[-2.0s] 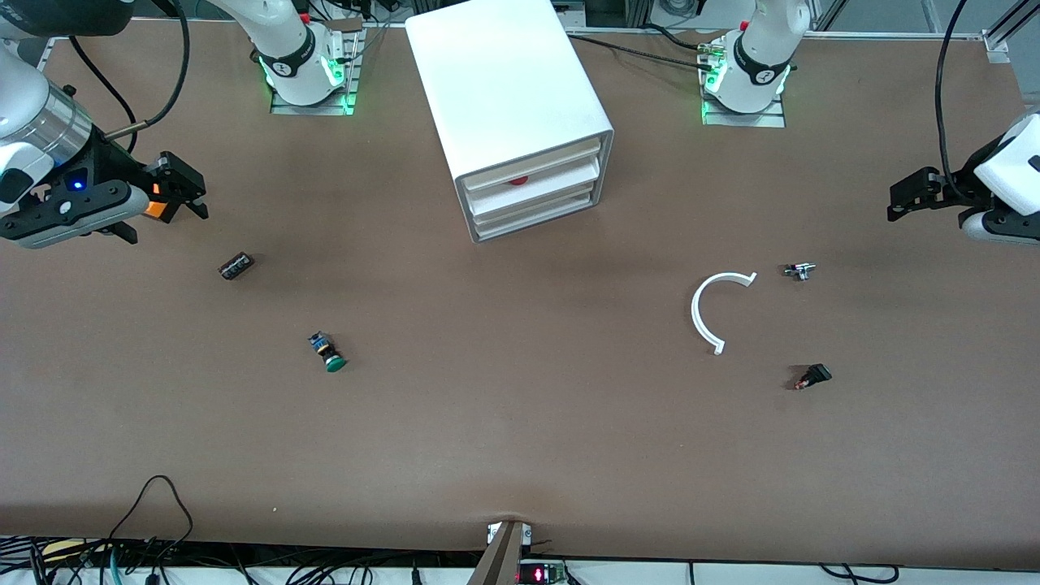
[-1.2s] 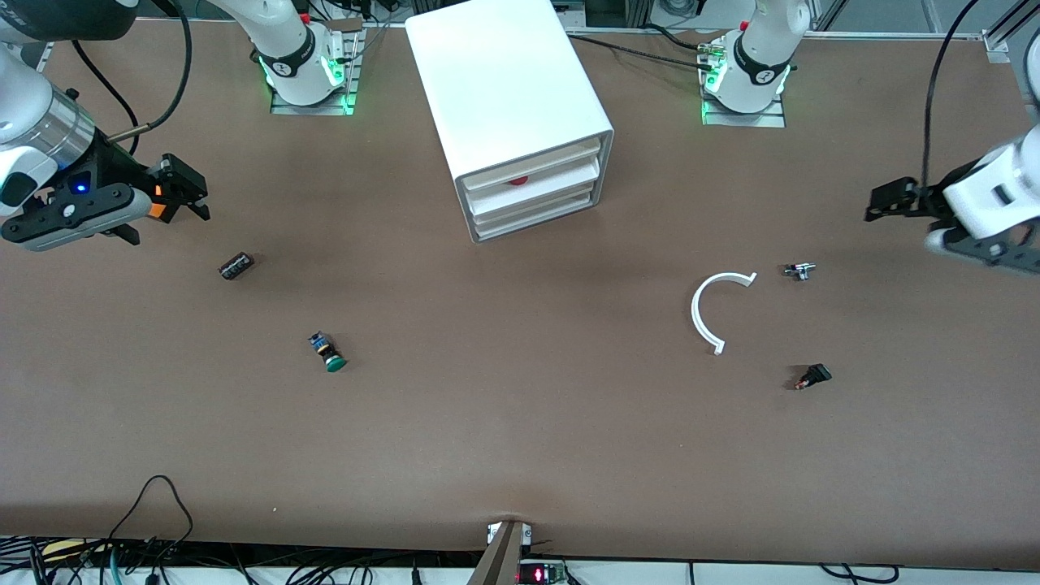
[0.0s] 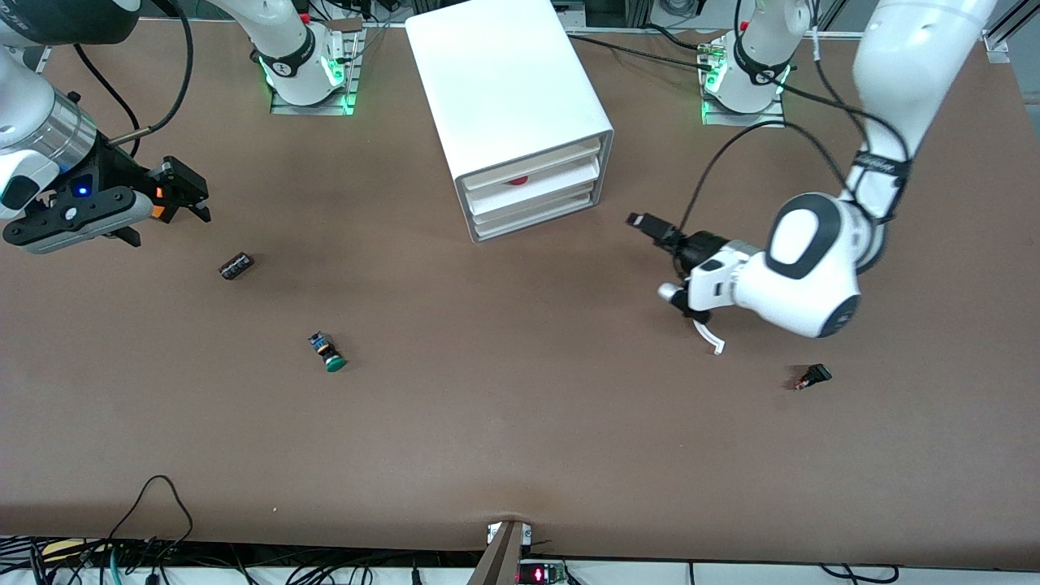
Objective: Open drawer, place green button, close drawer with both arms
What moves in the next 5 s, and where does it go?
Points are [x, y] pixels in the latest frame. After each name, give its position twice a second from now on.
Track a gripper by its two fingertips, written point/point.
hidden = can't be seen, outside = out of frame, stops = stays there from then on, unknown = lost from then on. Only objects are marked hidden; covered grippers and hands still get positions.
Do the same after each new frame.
white bottom drawer: [520, 180] [520, 180] [520, 180] [520, 180] [520, 180] [520, 180] [520, 180] [522, 183] [533, 205] [541, 223] [548, 240]
robot's left gripper: [626, 219]/[651, 239] [563, 225]/[577, 243] [542, 216]/[549, 233] [533, 208]/[538, 222] [525, 202]/[529, 213] [511, 198]/[513, 204] [509, 199]/[510, 202] [512, 215]/[513, 217] [522, 244]/[523, 245] [529, 264]/[531, 266] [540, 286]/[544, 289]
robot's right gripper: [141, 240]/[204, 218] [142, 241]/[205, 219] [142, 242]/[206, 220] [144, 245]/[207, 223] [154, 253]/[214, 230] [162, 252]/[220, 228] [203, 279]/[255, 256] [272, 325]/[315, 301] [297, 353]/[333, 324] [310, 354]/[336, 333] [318, 349]/[330, 340]

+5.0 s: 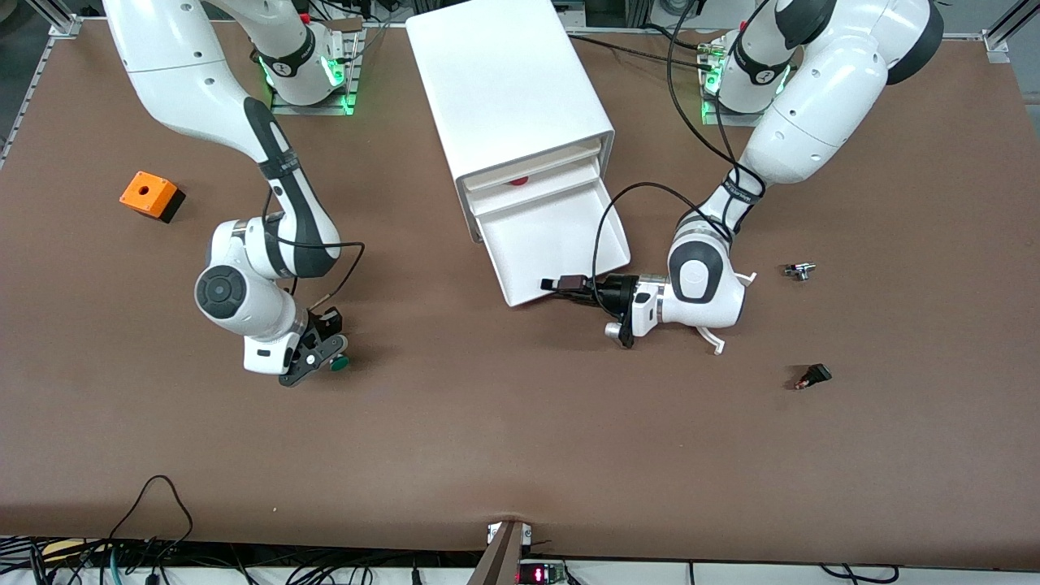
green push button: [333, 351] hidden hidden hidden hidden [536, 255] [536, 255] [536, 255] [534, 252] [530, 246] [523, 224]
white bottom drawer: [549, 242] [549, 242] [549, 242] [549, 242] [549, 242] [549, 242] [549, 242] [549, 242] [547, 238] [543, 231] [532, 205]
robot's left gripper: [540, 286]/[545, 290] [585, 290]/[603, 298] [683, 276]/[721, 296] [799, 269]/[851, 281] [859, 269]/[920, 270] [825, 266]/[887, 269] [694, 291]/[747, 284] [604, 313]/[648, 298] [555, 297]/[595, 281] [549, 292]/[588, 276] [545, 263]/[584, 249]
robot's right gripper: [320, 348]/[333, 339] [365, 320]/[380, 312] [468, 257]/[485, 253] [525, 233]/[541, 231] [527, 245]/[542, 243] [511, 248]/[548, 243] [362, 260]/[418, 252] [231, 238]/[290, 226] [190, 214]/[252, 198] [138, 214]/[199, 193] [129, 204]/[193, 183]

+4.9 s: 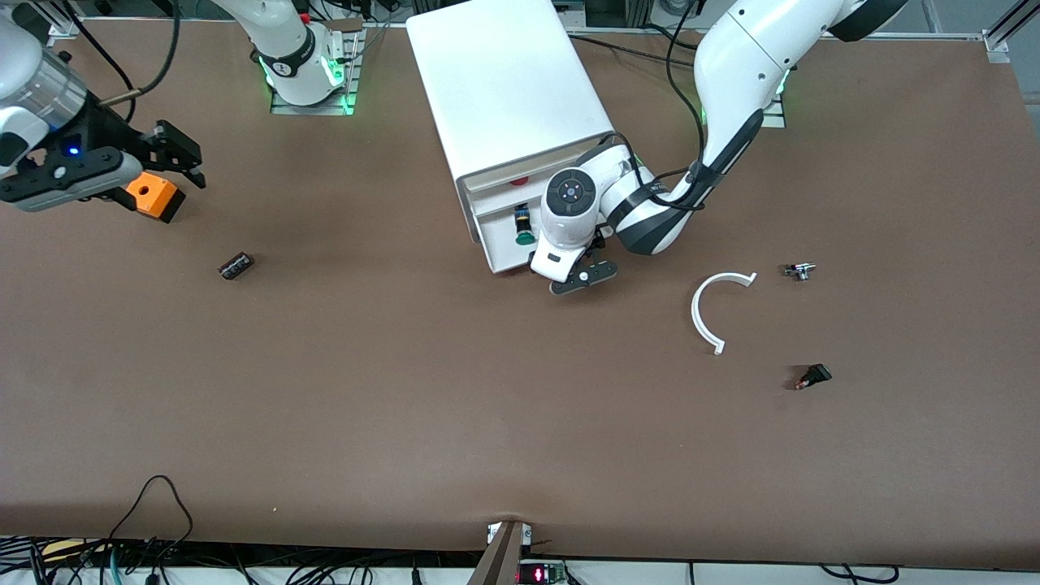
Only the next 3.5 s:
white bottom drawer: [535, 211] [521, 182] stops
robot's left gripper: [545, 267]/[584, 253] [521, 226]/[561, 213] [515, 216]/[555, 205] [613, 282]/[660, 274] [733, 287]/[790, 289] [854, 272]/[919, 279] [867, 238]/[931, 238] [877, 223]/[941, 223]
robot's right gripper: [137, 205]/[199, 185] [126, 205]/[189, 184] [97, 208]/[162, 191] stops

